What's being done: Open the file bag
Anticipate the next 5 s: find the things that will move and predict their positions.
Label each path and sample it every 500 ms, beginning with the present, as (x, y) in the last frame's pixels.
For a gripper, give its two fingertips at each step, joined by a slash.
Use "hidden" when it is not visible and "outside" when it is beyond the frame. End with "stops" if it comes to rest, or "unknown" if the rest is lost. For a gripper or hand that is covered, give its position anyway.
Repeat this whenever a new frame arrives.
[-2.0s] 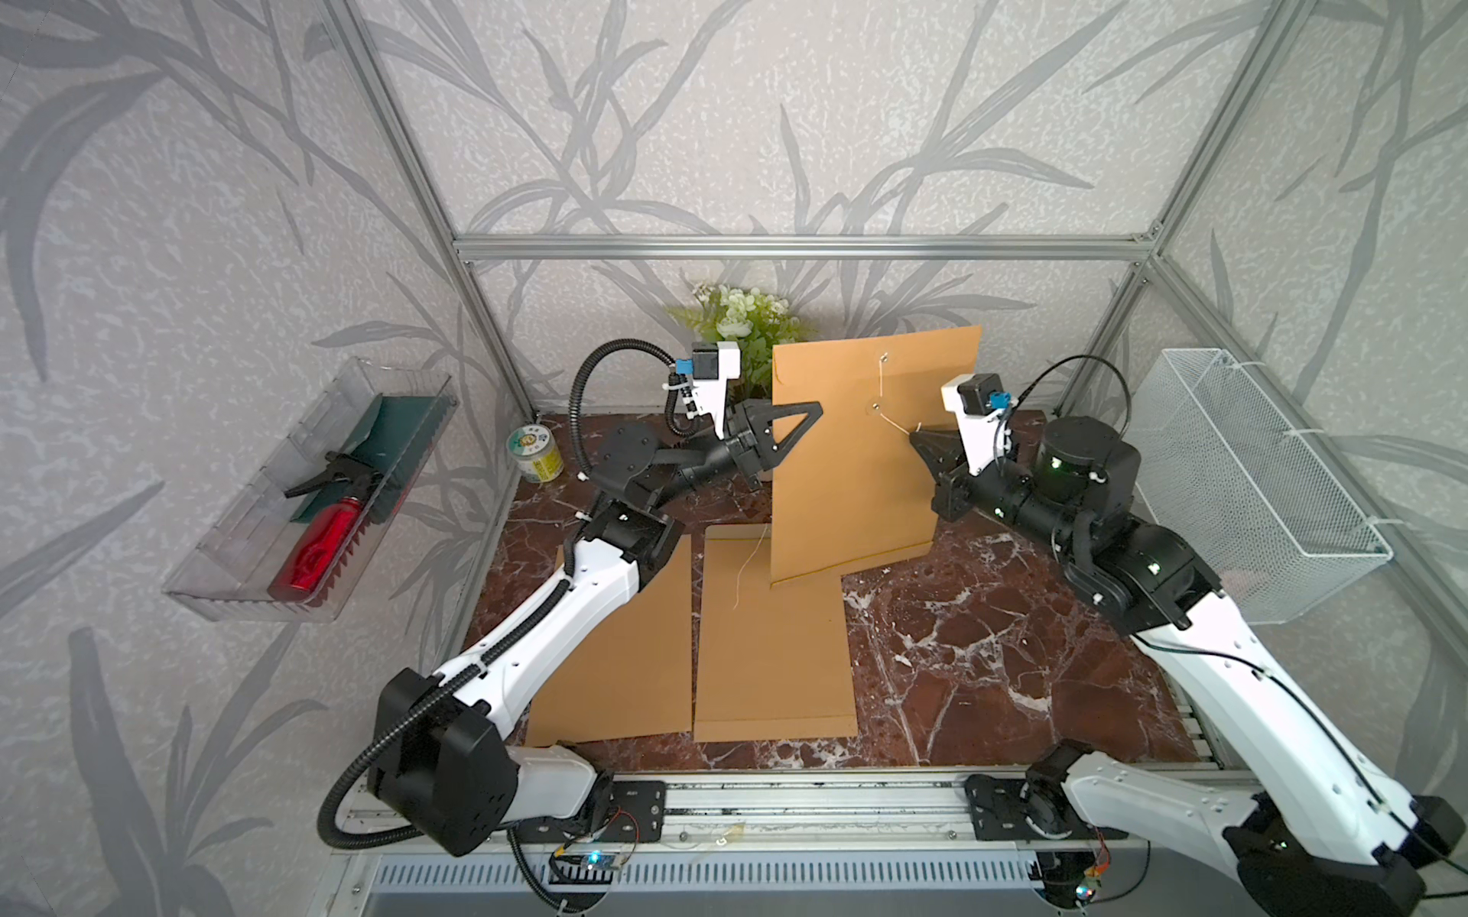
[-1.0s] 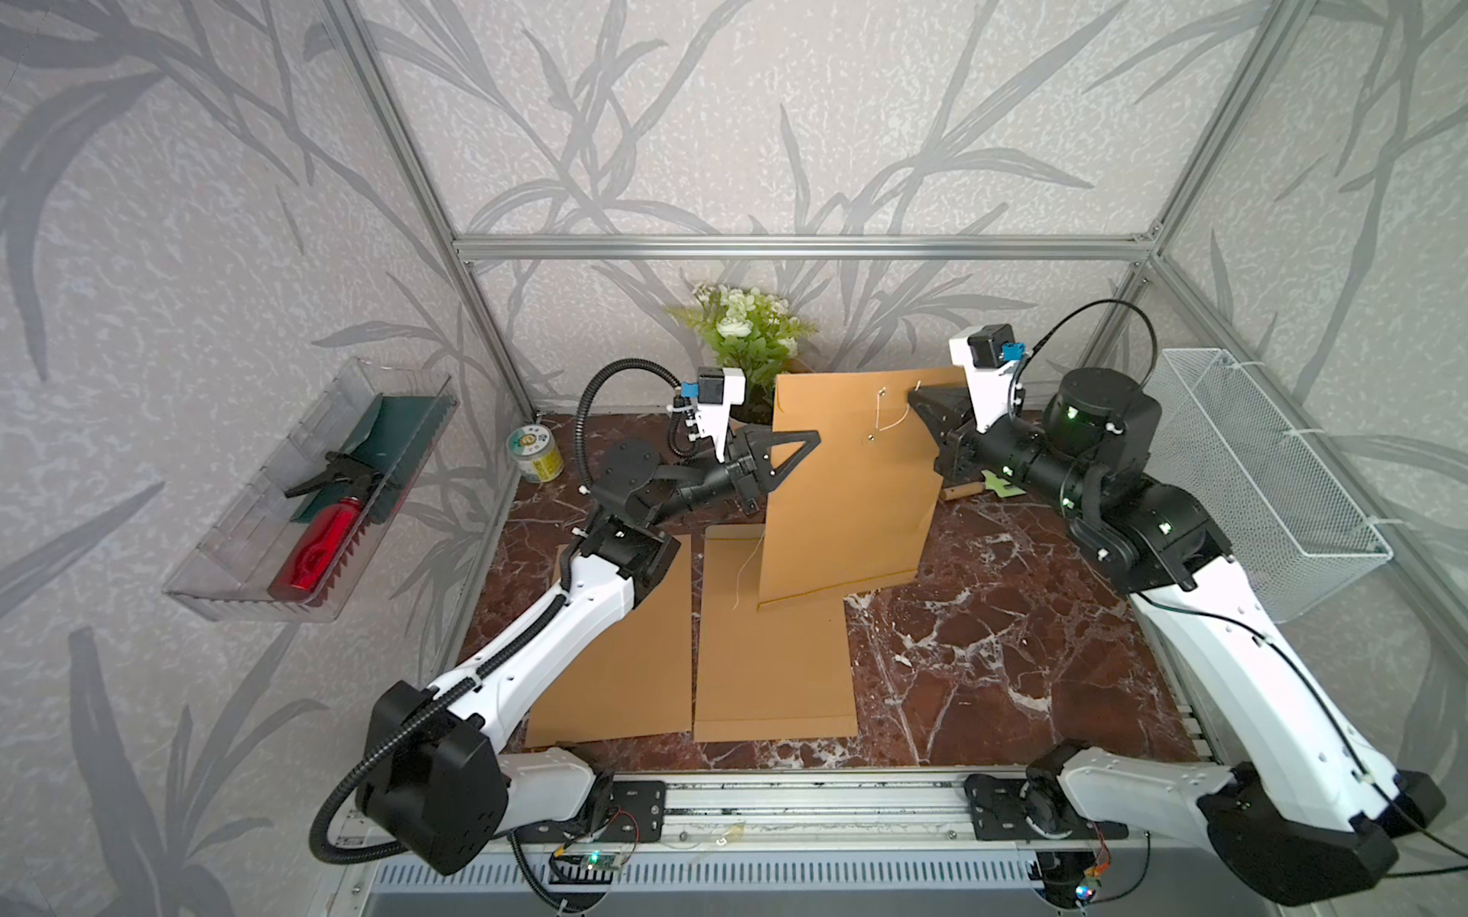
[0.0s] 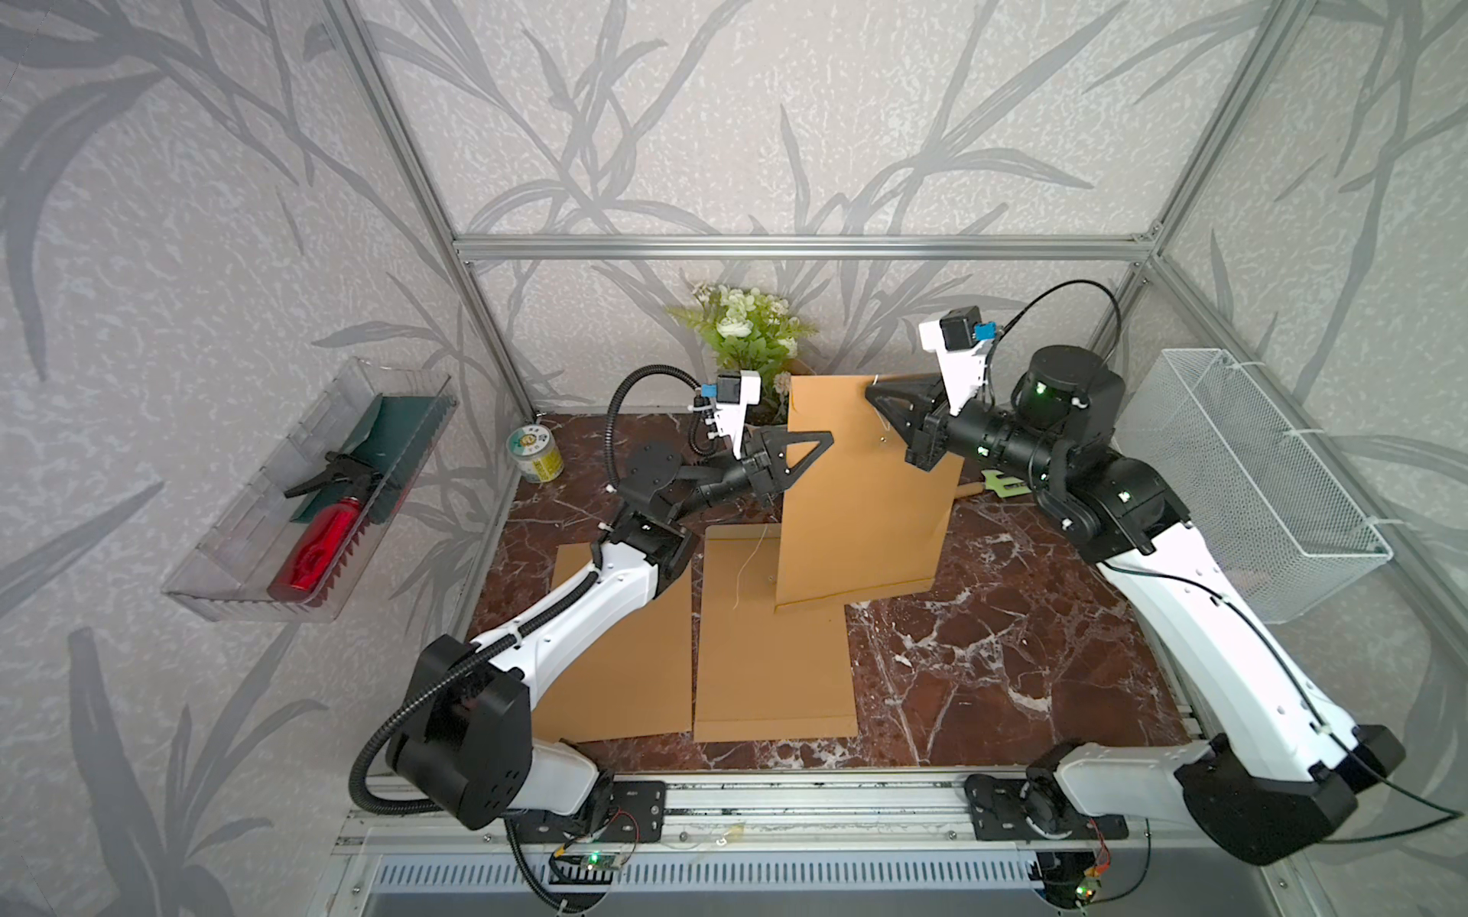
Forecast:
brown paper file bag: (869, 491) (876, 475) (881, 449) (881, 438) (879, 434) (874, 434) (866, 438) (860, 449) (861, 461) (860, 476) (856, 482)
robot's left gripper: (829, 436)/(830, 437) (830, 422)/(830, 422) (829, 402)/(829, 402) (829, 394)/(829, 394) (825, 392)/(825, 392) (817, 391)/(818, 392) (808, 393)/(808, 394) (808, 407)/(808, 408) (808, 414)/(809, 415) (811, 431)/(812, 431) (812, 438)/(813, 439)
robot's right gripper: (866, 392)/(867, 391) (851, 397)/(852, 396) (840, 426)/(841, 425) (832, 432)/(833, 431) (831, 444)/(832, 444) (863, 448)/(864, 447) (905, 442)/(906, 441) (929, 422)/(930, 421) (953, 407)/(954, 407) (963, 381)/(964, 380) (933, 371)/(935, 371)

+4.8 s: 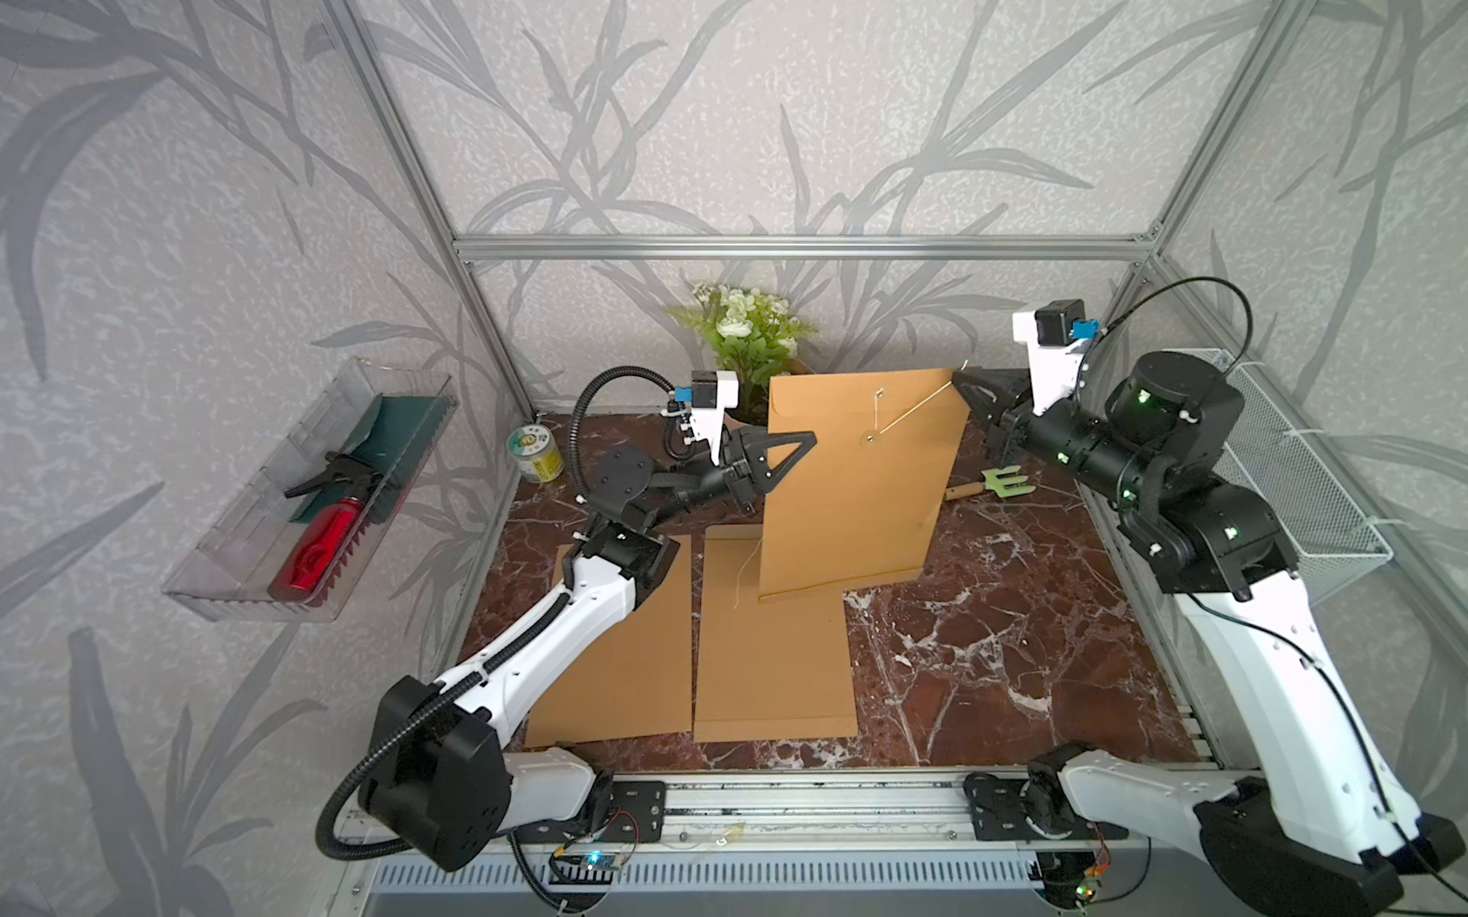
brown paper file bag: (856, 481) (858, 484) (864, 480) (867, 473) (865, 460) (858, 443) (852, 431) (850, 426) (847, 427) (843, 431) (843, 441)
robot's left gripper: (812, 436)/(812, 437) (815, 437)/(815, 437) (818, 434)/(818, 435) (816, 429)/(817, 430) (811, 414)/(811, 414) (804, 399)/(804, 400) (800, 391)/(801, 391) (799, 391)/(800, 391) stops
robot's right gripper: (954, 375)/(955, 375) (881, 375)/(882, 375) (835, 380)/(836, 380) (799, 391)/(800, 390) (774, 427)/(775, 426) (803, 446)/(804, 445) (804, 476)/(804, 475) (833, 479)/(834, 478) (881, 467)/(882, 466) (910, 463)/(911, 462) (942, 436)/(943, 436)

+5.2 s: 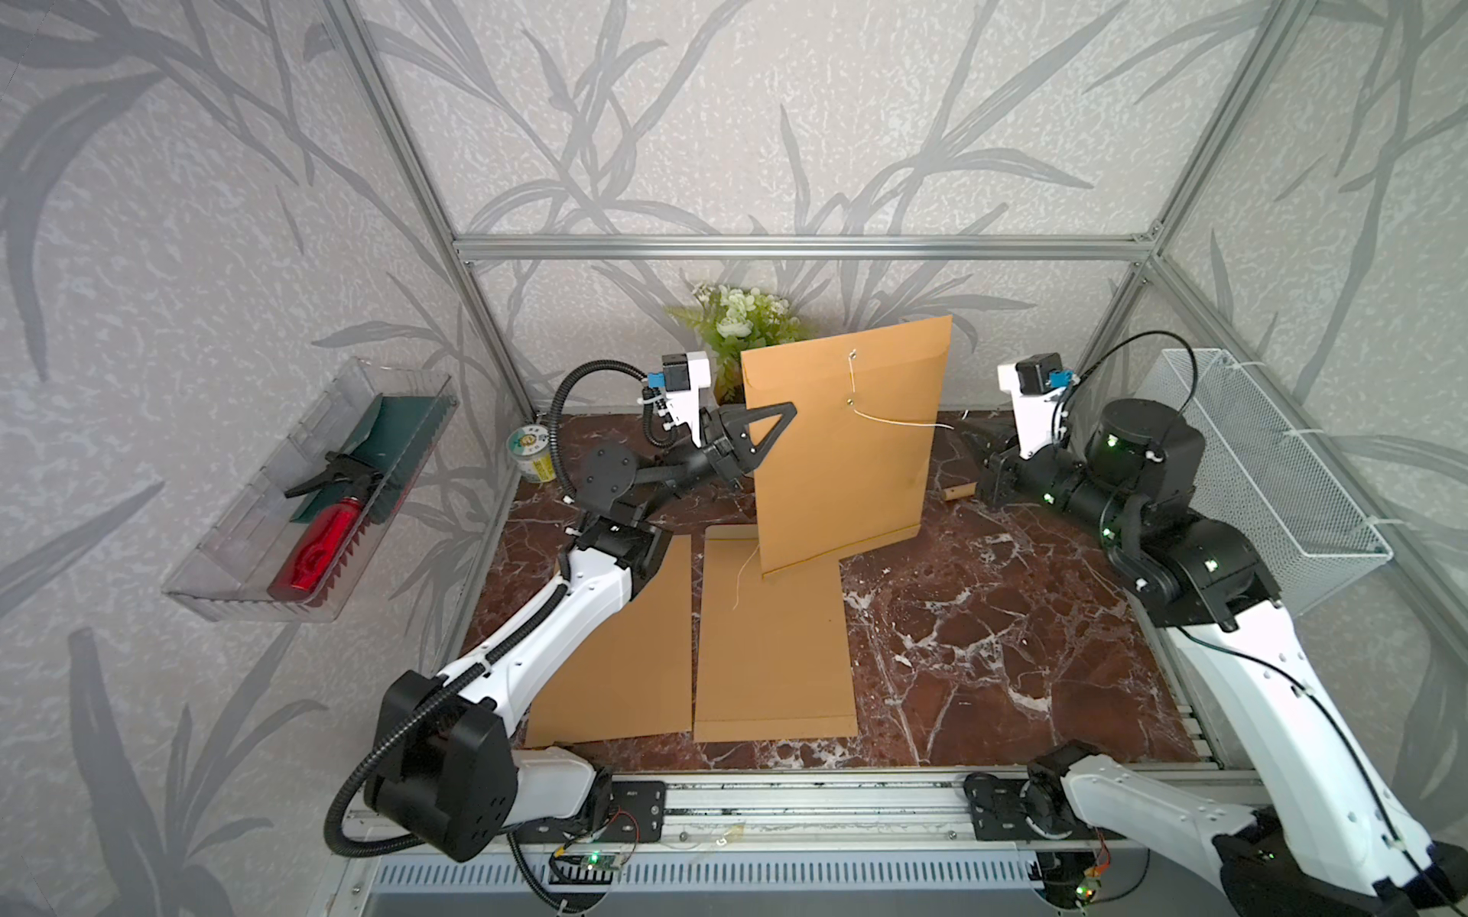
brown paper file bag: (844, 447) (848, 471) (846, 488) (838, 487) (829, 473) (826, 462) (830, 452) (836, 454) (843, 460) stops
robot's left gripper: (791, 407)/(792, 408) (796, 426)/(796, 427) (798, 446)/(798, 447) (799, 447)/(799, 448) (798, 432)/(798, 433) (791, 429)/(792, 430) (789, 419)/(790, 420) (795, 423)/(796, 424) (809, 434)/(810, 435) (811, 436)/(811, 437) (805, 444)/(805, 446)
robot's right gripper: (956, 424)/(957, 424) (980, 397)/(982, 396) (966, 374)/(967, 373) (953, 398)/(973, 388) (971, 440)/(1011, 424) (952, 460)/(987, 446) (942, 449)/(973, 435) (932, 416)/(961, 404) (932, 399)/(959, 386) (936, 397)/(962, 379) (957, 404)/(967, 380)

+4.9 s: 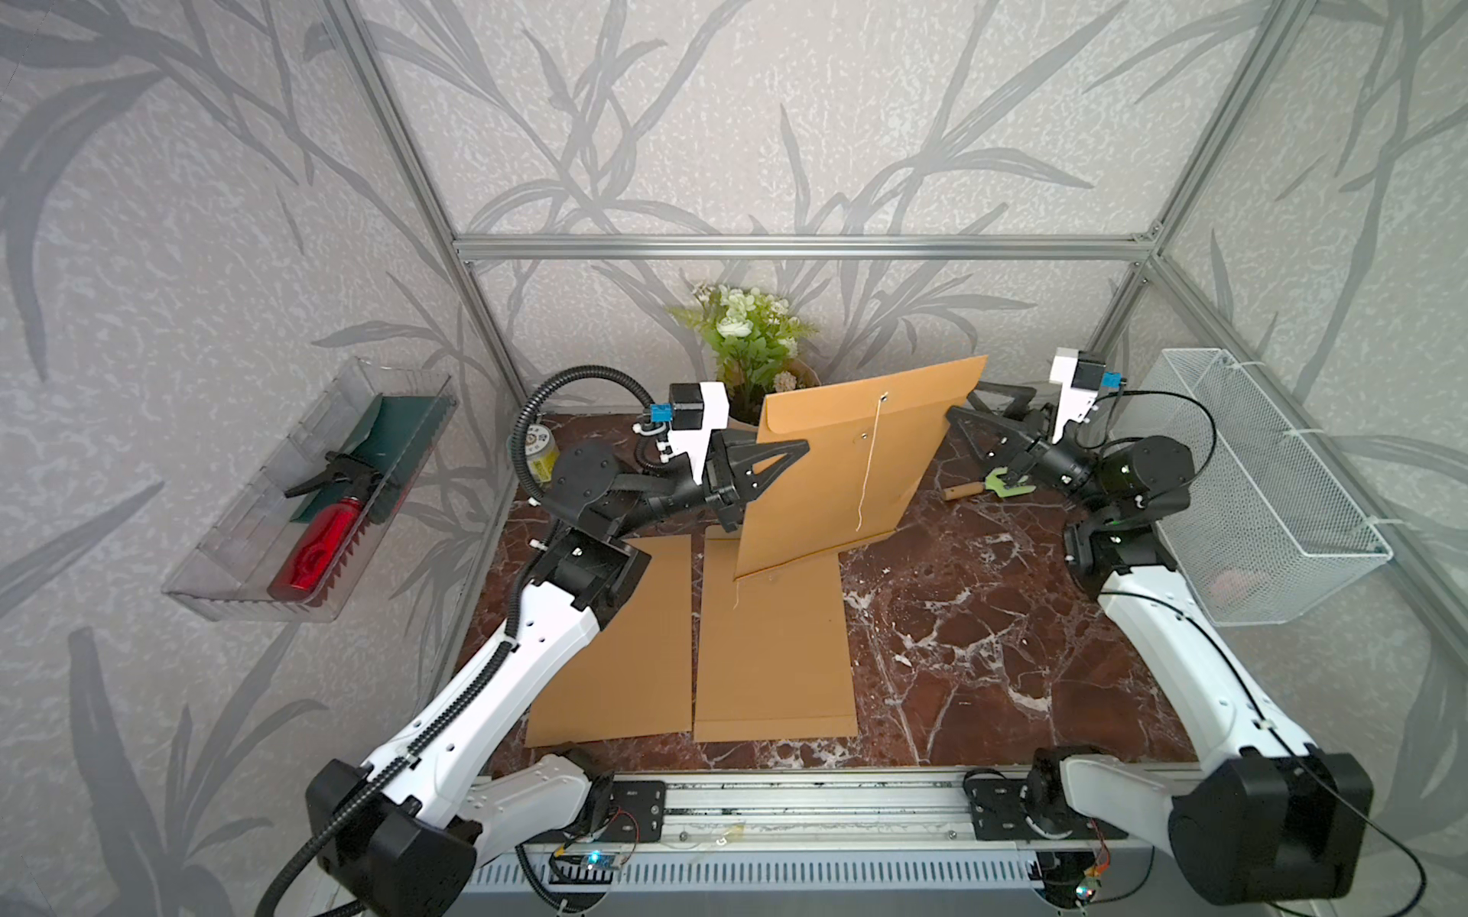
brown paper file bag: (844, 465) (857, 485) (858, 492) (842, 480) (836, 473) (842, 474) (845, 476) (853, 484) (856, 497) stops
robot's right gripper: (951, 408)/(963, 385) (965, 406)/(965, 379) (974, 440)/(997, 403) (964, 460)/(992, 427) (958, 448)/(975, 413) (959, 443)/(971, 406) (961, 426)/(972, 389) (968, 414)/(978, 373) (973, 411)/(977, 380) (975, 399)/(976, 395) (971, 409)/(971, 408)

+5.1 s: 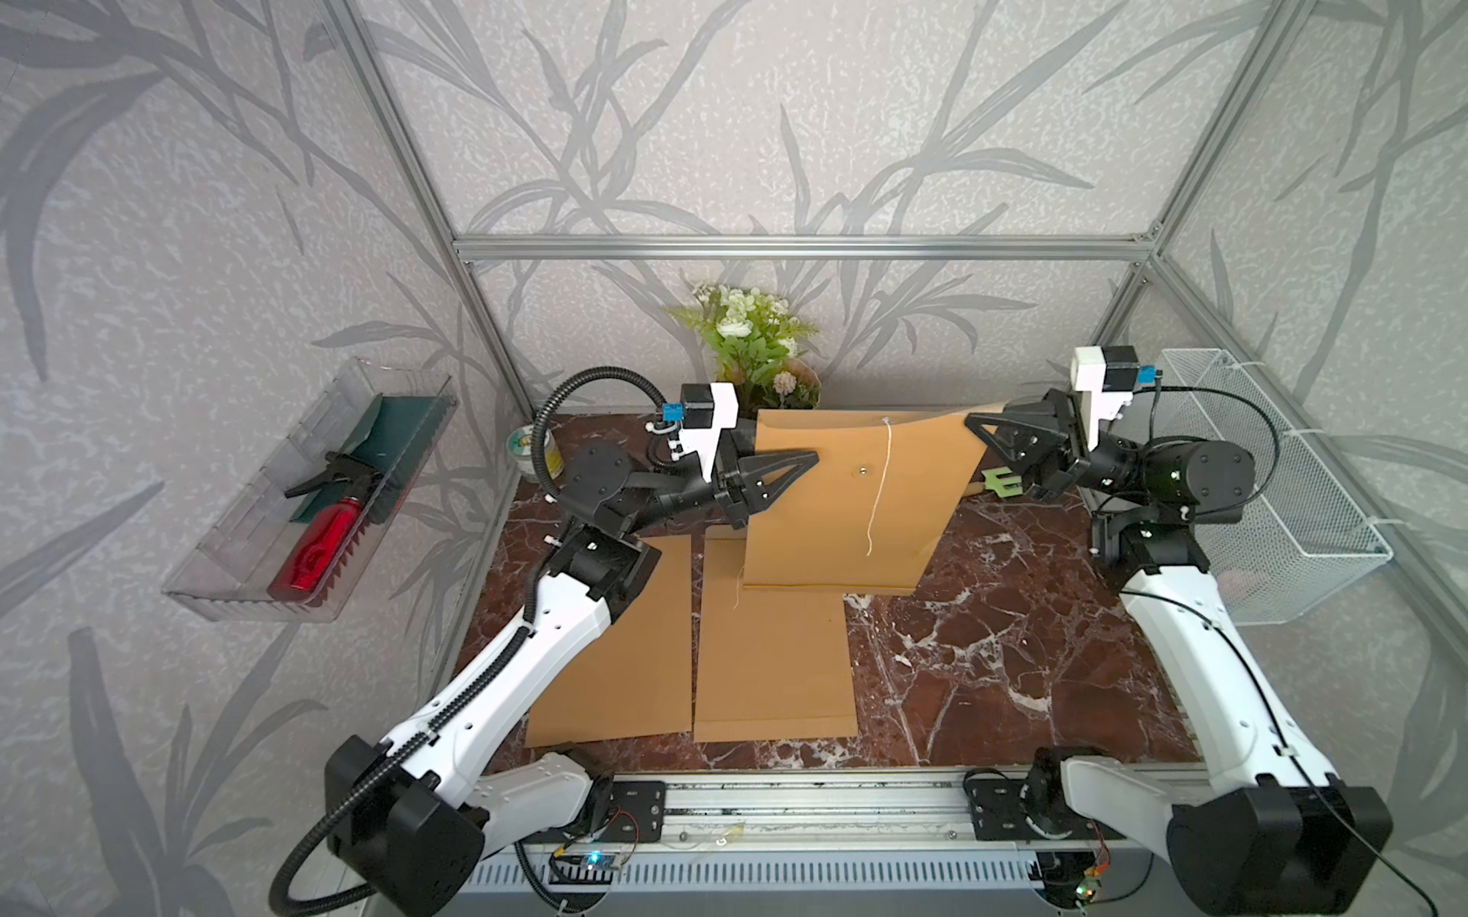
brown paper file bag: (856, 497) (858, 500) (858, 504) (853, 511) (865, 493) (878, 476) (887, 482) (900, 511) (916, 544) (933, 578) (937, 592)
robot's left gripper: (808, 433)/(815, 456) (817, 412)/(825, 434) (817, 413)/(825, 436) (812, 423)/(820, 444) (818, 424)/(818, 426) (814, 406)/(814, 407) (809, 388)/(810, 389) (785, 402)/(796, 408) (730, 420)/(748, 428) (694, 448)/(715, 457) (685, 457)/(707, 465)
robot's right gripper: (967, 415)/(967, 414) (958, 431)/(958, 429) (951, 430)/(951, 429) (952, 428)/(952, 427) (952, 428)/(953, 423) (942, 450)/(948, 419) (937, 457)/(938, 454) (941, 486)/(941, 486) (965, 502)/(966, 502) (958, 531)/(958, 531) (953, 554)/(954, 554)

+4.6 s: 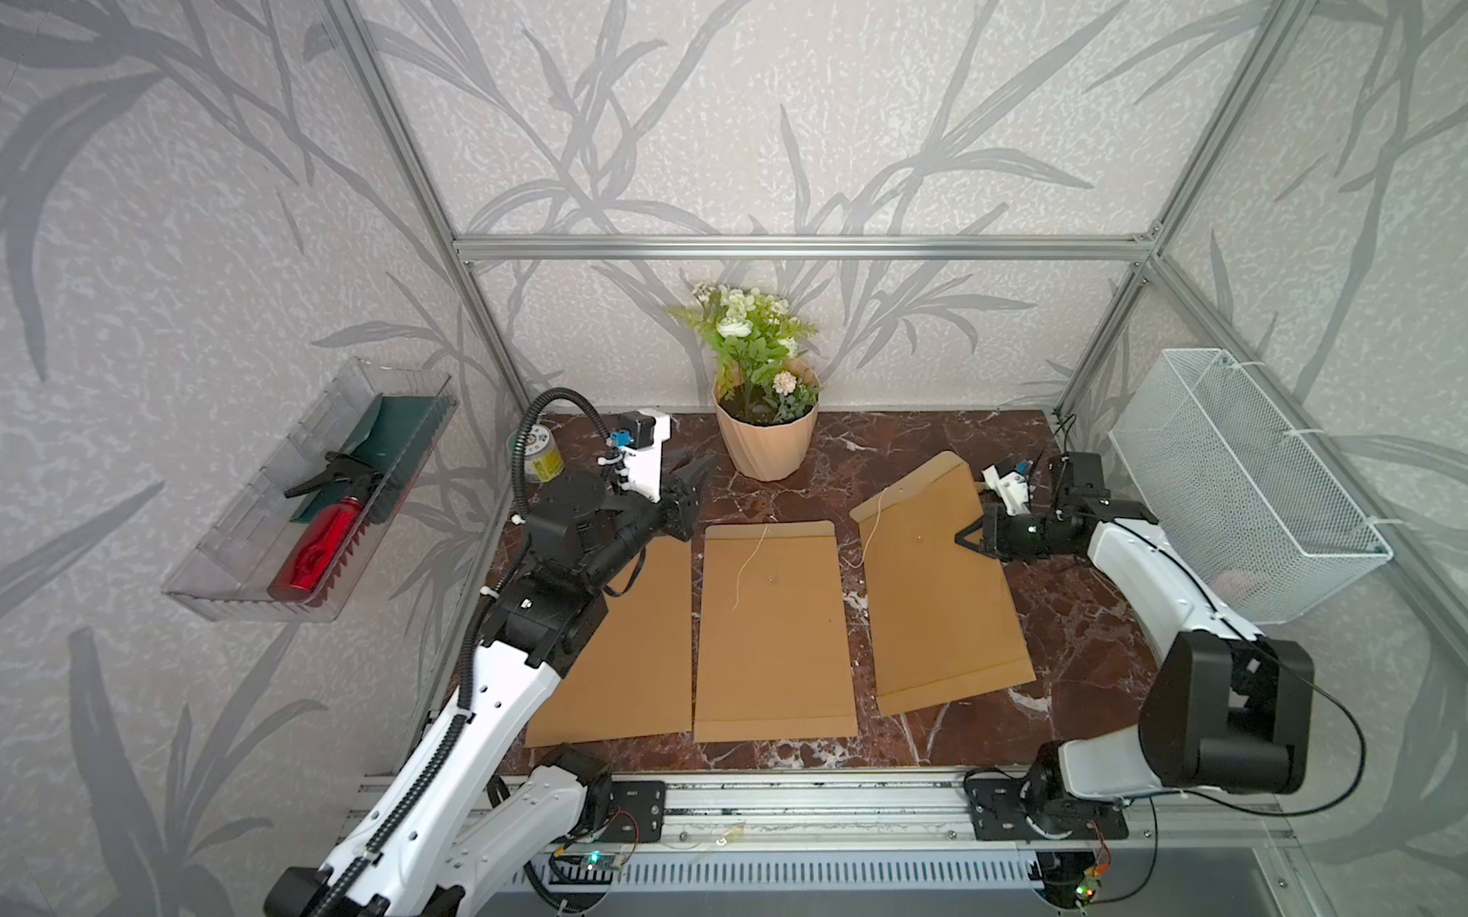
brown paper file bag: (936, 585) (937, 594) (938, 603) (927, 612) stops
robot's left gripper: (692, 451)/(713, 459) (683, 458)/(704, 466) (666, 467)/(690, 474) (642, 485)/(671, 489) (596, 529)/(628, 523) (563, 562)/(595, 551) (551, 580)/(574, 570) (554, 600)/(573, 590) (551, 599)/(570, 591) (548, 606)/(565, 598) (549, 608)/(564, 601)
robot's right gripper: (956, 539)/(957, 539) (954, 555)/(956, 556) (963, 560)/(979, 565) (977, 551)/(1003, 558) (891, 528)/(920, 526) (768, 572)/(792, 570) (687, 610)/(711, 610) (663, 635)/(687, 635) stops

